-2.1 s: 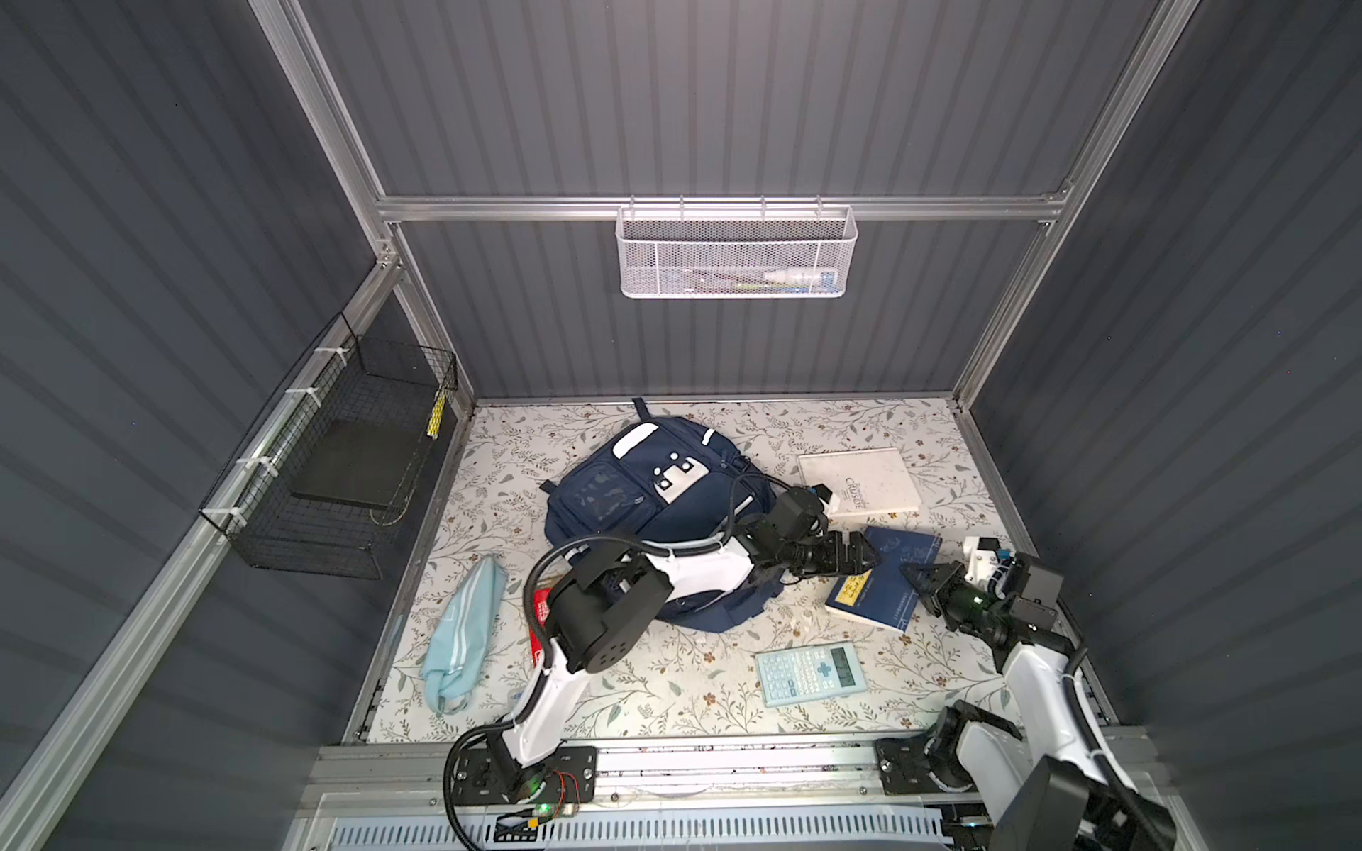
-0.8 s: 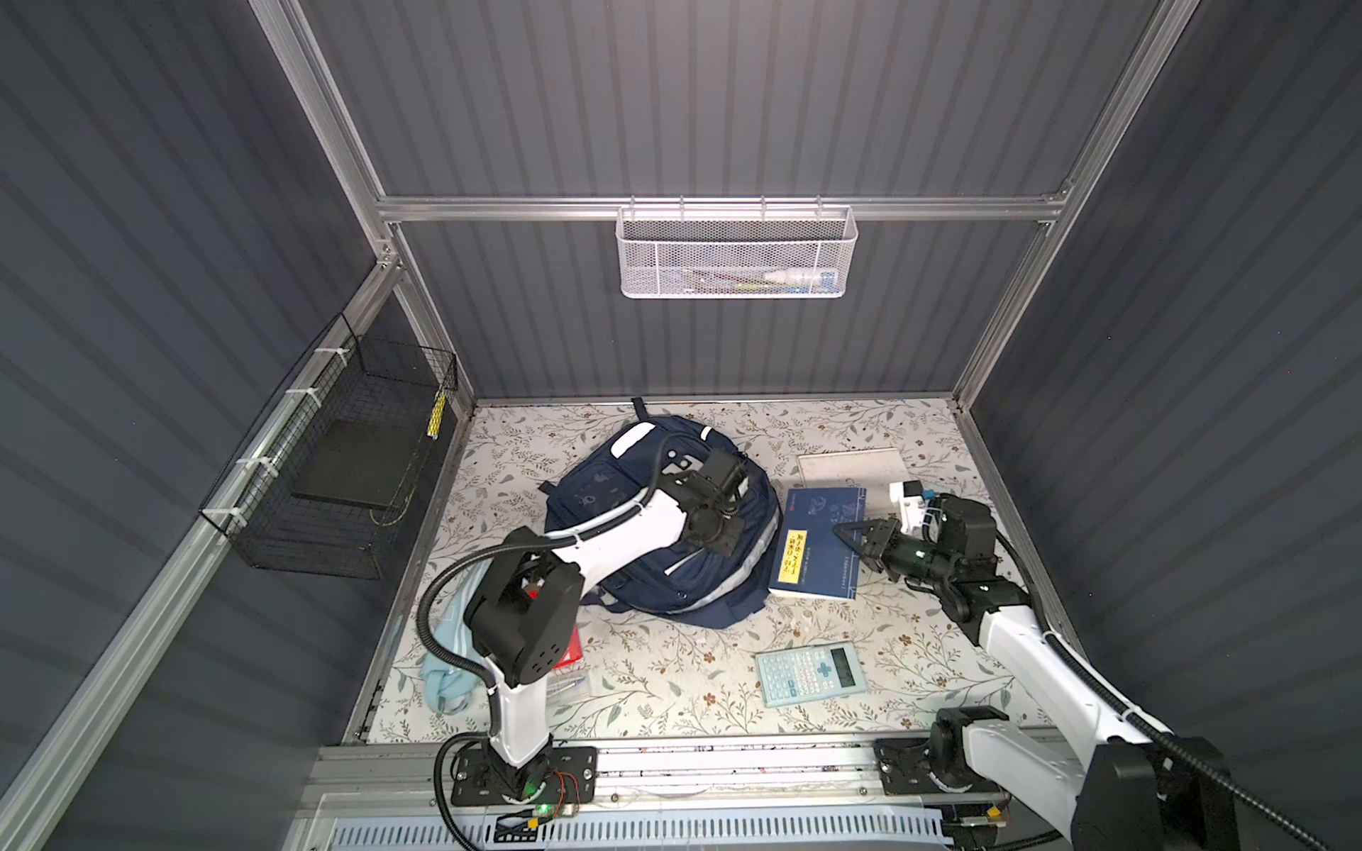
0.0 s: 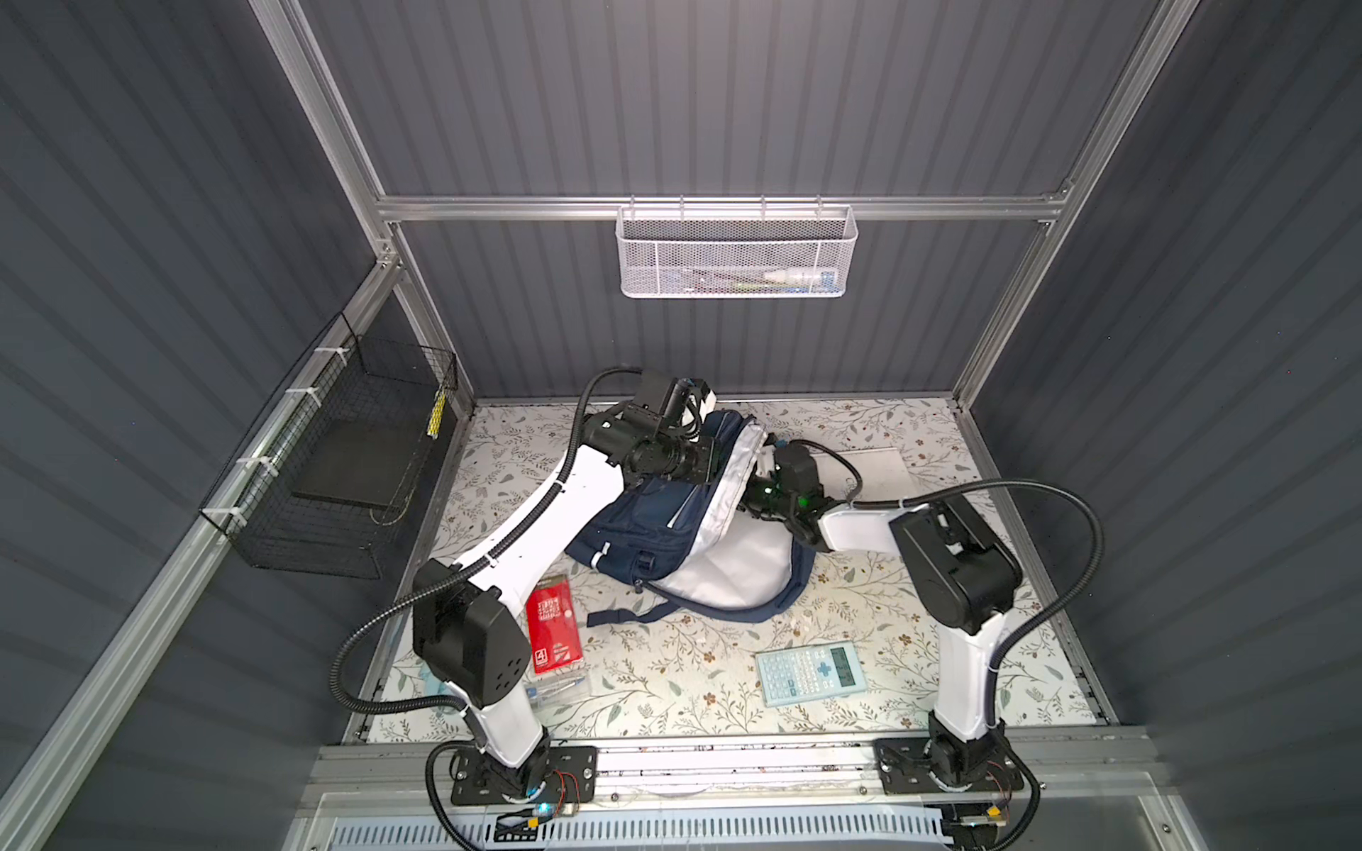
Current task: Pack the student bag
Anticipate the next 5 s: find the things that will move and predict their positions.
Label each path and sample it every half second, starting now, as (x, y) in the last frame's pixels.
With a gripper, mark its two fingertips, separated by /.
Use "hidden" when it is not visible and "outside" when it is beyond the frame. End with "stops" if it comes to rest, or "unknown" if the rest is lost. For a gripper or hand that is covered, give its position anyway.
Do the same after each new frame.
navy blue backpack: (689, 521) (694, 523) (689, 528) (685, 527) (681, 525) (681, 526) (681, 530) (682, 535) (678, 548) (673, 562) (670, 570)
white book: (860, 483) (860, 483) (860, 483) (860, 483) (860, 483) (860, 483) (862, 484) (865, 493) (872, 523) (879, 552) (884, 568)
robot's left gripper: (717, 467)/(719, 467) (725, 470)/(726, 470) (725, 487)/(727, 488) (714, 467)/(761, 472) (774, 459)/(813, 471) (782, 464)/(819, 470) (808, 482)/(845, 482) (810, 486)/(846, 484) (821, 561)/(863, 568) (832, 554)/(877, 565) (823, 550)/(872, 565)
robot's right gripper: (706, 481)/(708, 483) (681, 489)/(696, 502) (731, 517)/(747, 531) (838, 514)/(866, 541) (873, 496)/(900, 529) (899, 463)/(935, 489) (891, 477)/(923, 495) (889, 504)/(911, 520) (902, 552)/(936, 576) (906, 560)/(945, 594) (911, 573)/(949, 615)

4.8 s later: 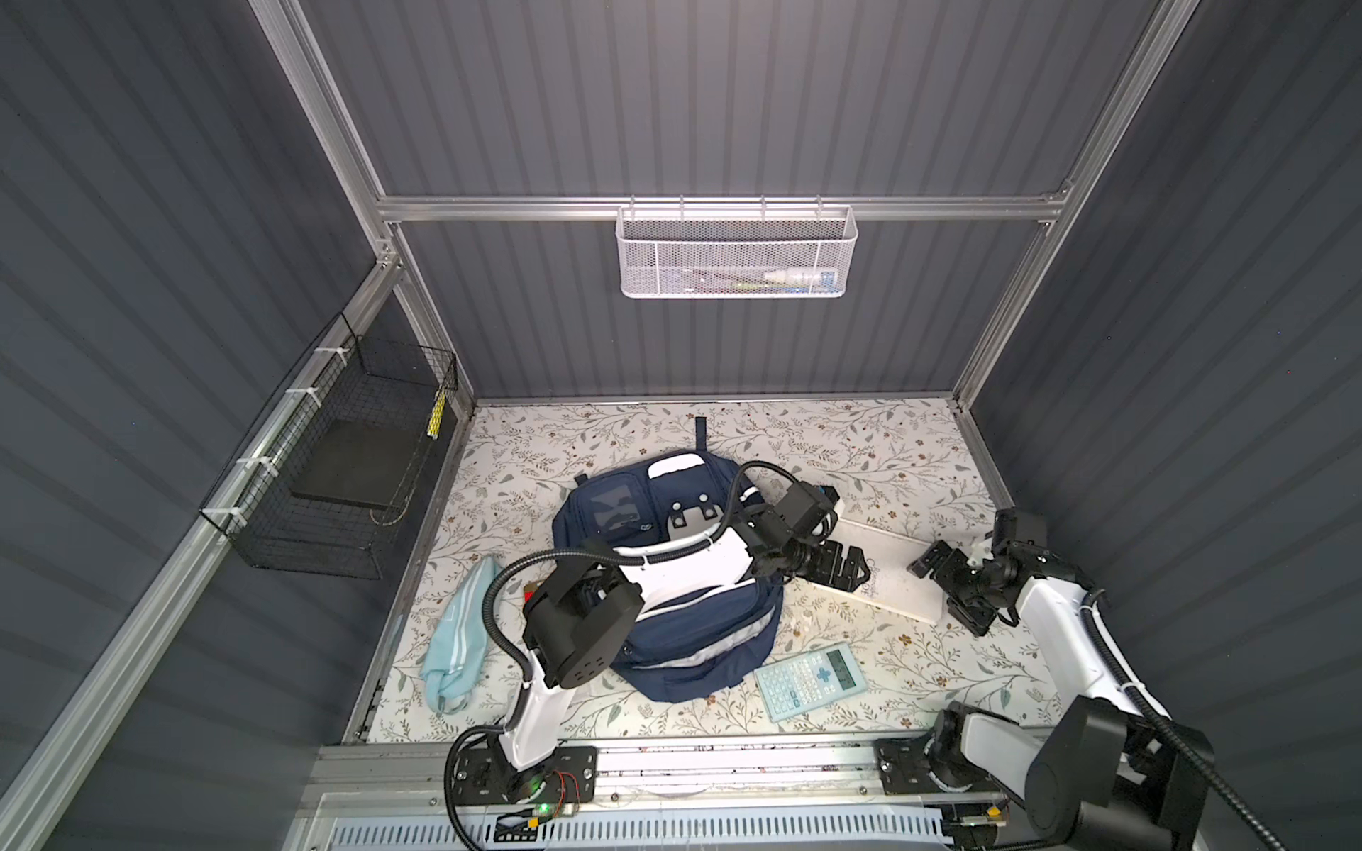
white book: (883, 570) (886, 564) (890, 559) (890, 556) (879, 555) (870, 549) (872, 547) (878, 546) (880, 525) (871, 514) (868, 522)
robot's left gripper: (821, 565)/(869, 577) (840, 524)/(886, 544) (818, 555)/(863, 569) (827, 578)/(876, 594) (829, 520)/(872, 542) (822, 527)/(862, 547) (832, 543)/(859, 545) (860, 545)/(869, 543) (860, 529)/(865, 527) (846, 517)/(852, 514) (764, 502)/(807, 500)
robot's right gripper: (909, 569)/(947, 609) (910, 567)/(945, 606) (896, 505)/(925, 537) (915, 493)/(952, 527) (897, 565)/(928, 607) (888, 547)/(911, 586) (891, 527)/(912, 561) (888, 527)/(910, 558) (884, 520)/(903, 550) (888, 512)/(889, 515) (884, 518)/(886, 521)

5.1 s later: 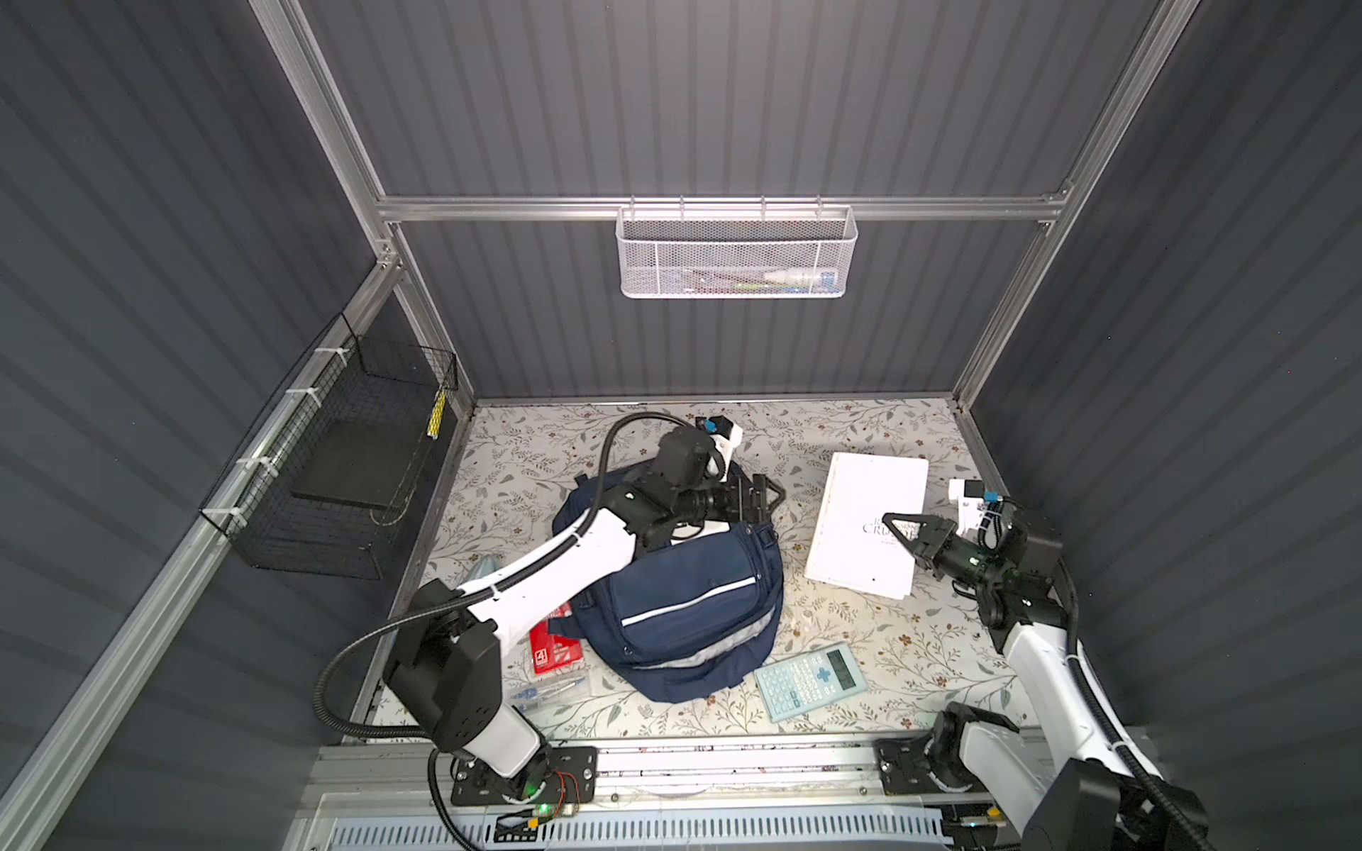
navy blue backpack: (670, 570) (670, 570) (671, 567) (679, 539) (705, 542) (711, 536) stops
white book: (868, 523) (862, 538) (857, 548) (834, 558) (765, 549) hidden hidden hidden hidden hidden hidden
robot's left gripper: (743, 496)/(787, 498) (677, 581)/(720, 618) (698, 602)/(720, 624) (731, 510)/(733, 511) (749, 487)/(751, 487) (756, 476)/(758, 476) (754, 478)/(756, 479) (744, 499)/(777, 500) (664, 522)/(709, 512) (622, 600)/(651, 572) (653, 580)/(653, 579)
robot's right gripper: (884, 519)/(886, 522) (880, 530)/(882, 534) (876, 539)/(878, 543) (859, 549)/(861, 553) (783, 539)/(786, 544) (715, 490)/(718, 494) (754, 488)/(767, 505) (824, 535)/(862, 547) (764, 609)/(799, 604) (696, 617)/(727, 608) (688, 618)/(712, 607)

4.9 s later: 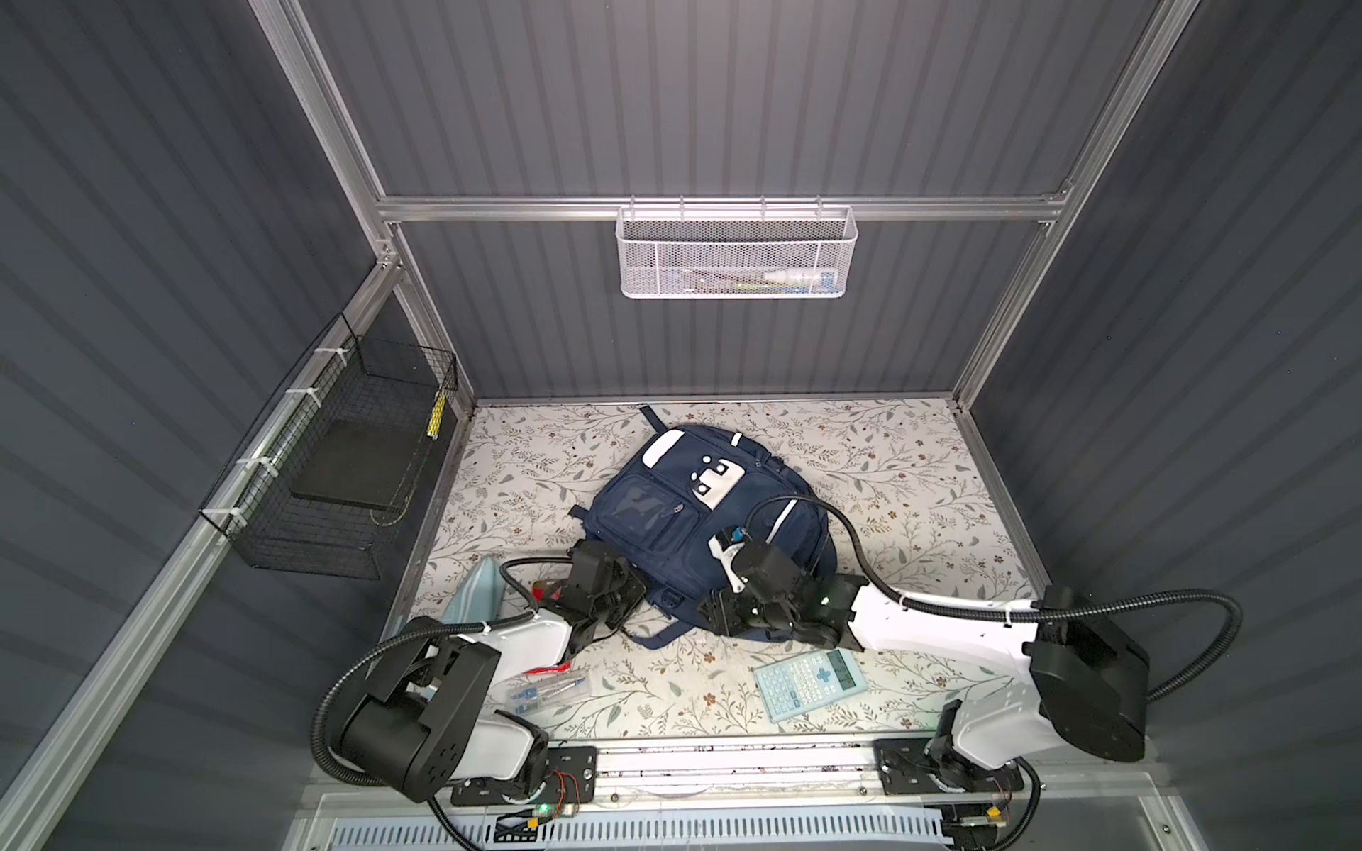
navy blue backpack: (711, 530) (726, 511) (729, 511) (726, 511) (721, 513) (726, 500) stops
robot's left gripper: (648, 583)/(650, 581) (677, 560)/(677, 559) (683, 559)/(684, 558) (676, 554)/(676, 553) (669, 559)/(670, 558) (656, 533)/(666, 522) (664, 580)/(685, 557) (682, 571)/(684, 569) (671, 566)/(673, 564) (667, 561)/(669, 559) (629, 546)/(650, 526)
robot's right gripper: (694, 608)/(719, 599) (688, 621)/(713, 610) (681, 589)/(702, 581) (707, 584)/(709, 583) (783, 603)/(785, 602) (791, 596)/(793, 595) (685, 598)/(687, 597) (686, 607)/(688, 607) (764, 582)/(766, 582) (778, 576)/(780, 576) (710, 596)/(712, 595)

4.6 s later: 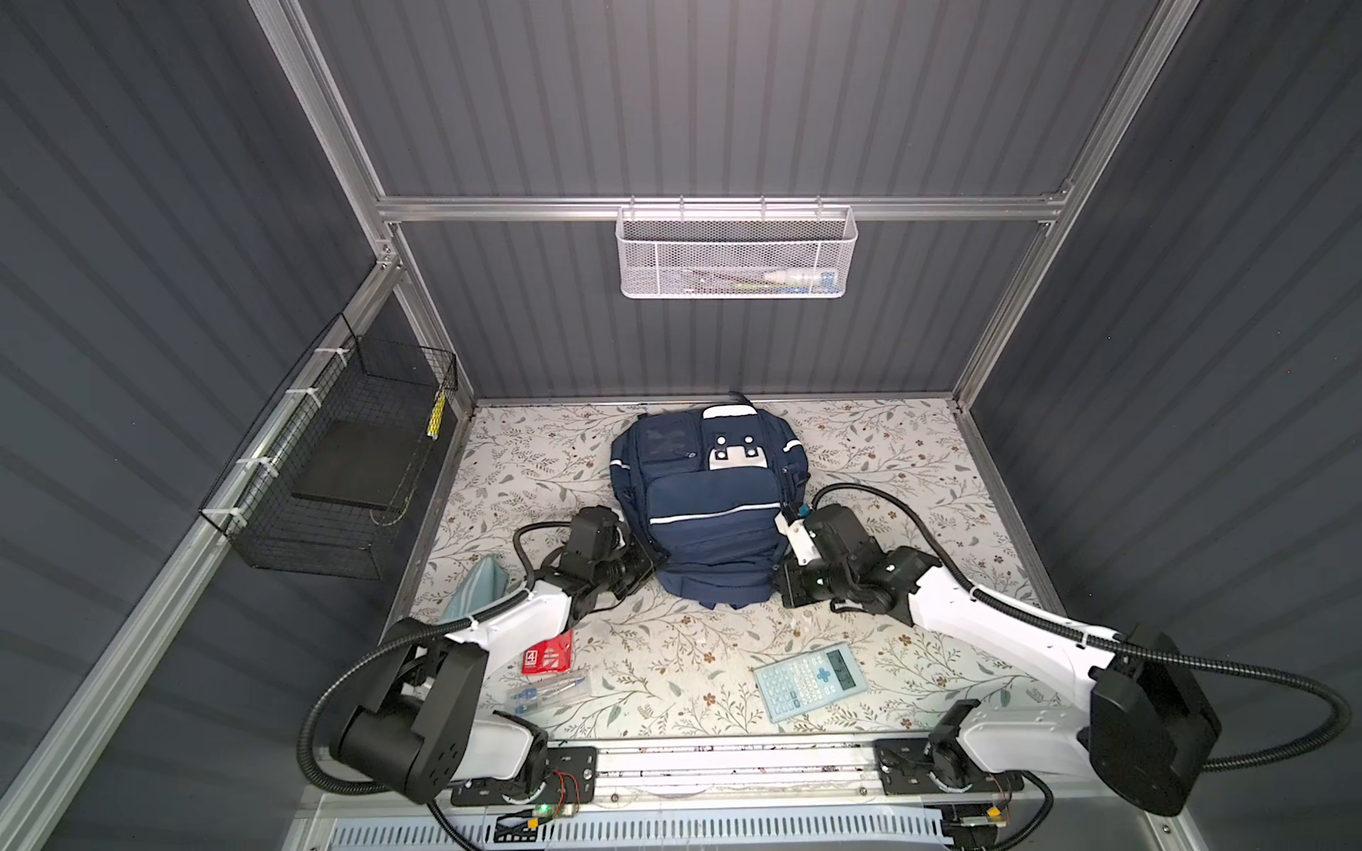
robot's left gripper: (662, 557)/(667, 553) (629, 555)/(651, 534) (683, 579)/(685, 576) (686, 569)/(687, 568) (684, 562)/(684, 561) (676, 575)/(677, 574) stops
robot's right gripper: (771, 583)/(773, 583) (700, 593)/(702, 593) (692, 607)/(694, 606) (752, 587)/(754, 587) (757, 568)/(762, 567) (758, 580)/(771, 576) (742, 588)/(759, 580) (751, 585)/(753, 584) (795, 557)/(796, 557) (752, 586)/(770, 580) (736, 595)/(742, 592)

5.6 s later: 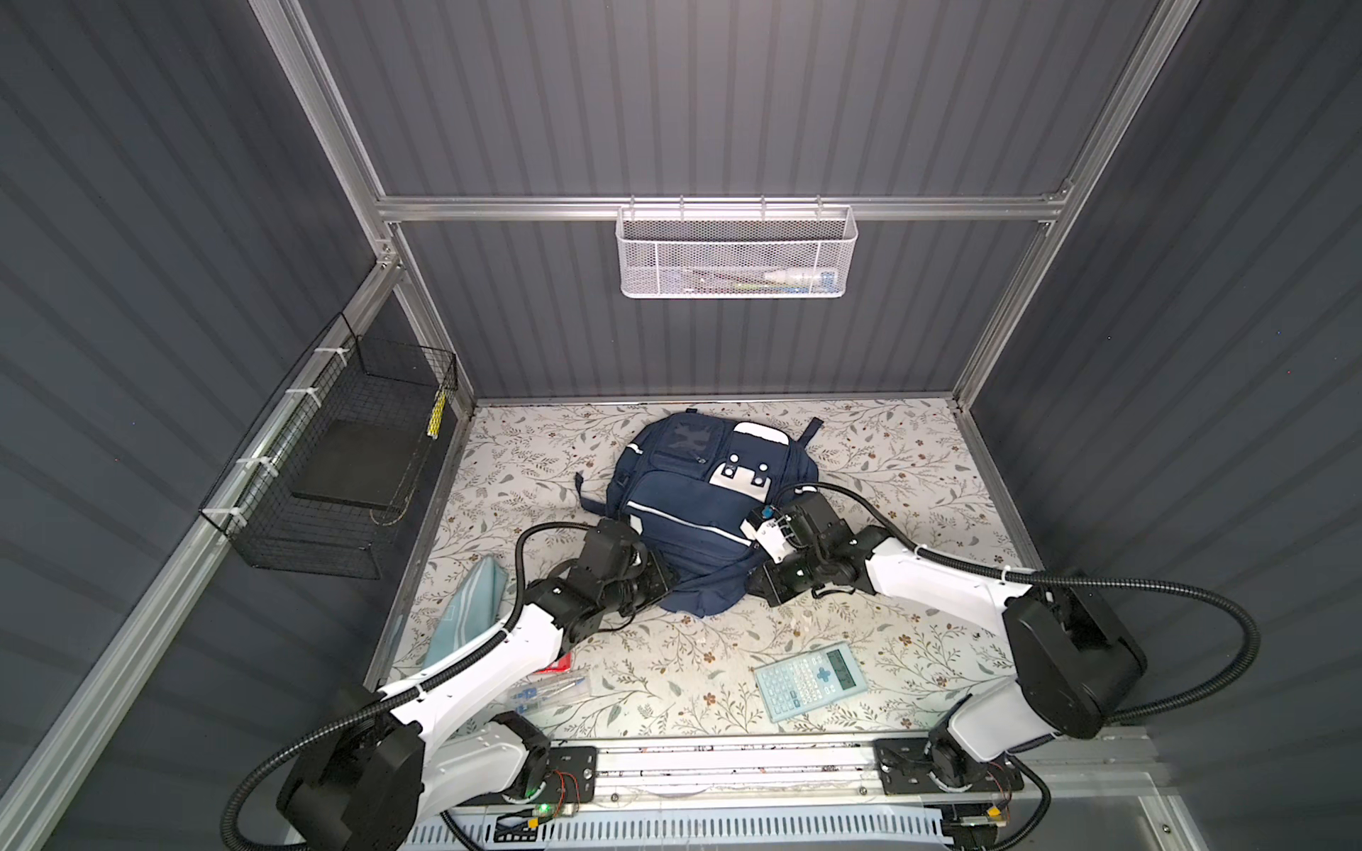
robot's left gripper: (675, 574)/(676, 574) (676, 574)/(676, 574) (668, 565)/(669, 565) (676, 559)/(677, 558) (677, 558)/(678, 558) (669, 554)/(670, 554) (620, 543)/(651, 532) (673, 571)/(699, 567) (630, 528)/(656, 522) (643, 544)/(674, 539) (620, 518)/(637, 514)
robot's right gripper: (750, 589)/(752, 588) (727, 605)/(729, 604) (748, 586)/(750, 585) (751, 577)/(752, 576) (777, 576)/(779, 575) (811, 559)/(813, 559) (816, 553)/(848, 551) (796, 500)/(826, 499) (780, 575)/(808, 571) (791, 483)/(826, 487) (778, 525)/(792, 527)

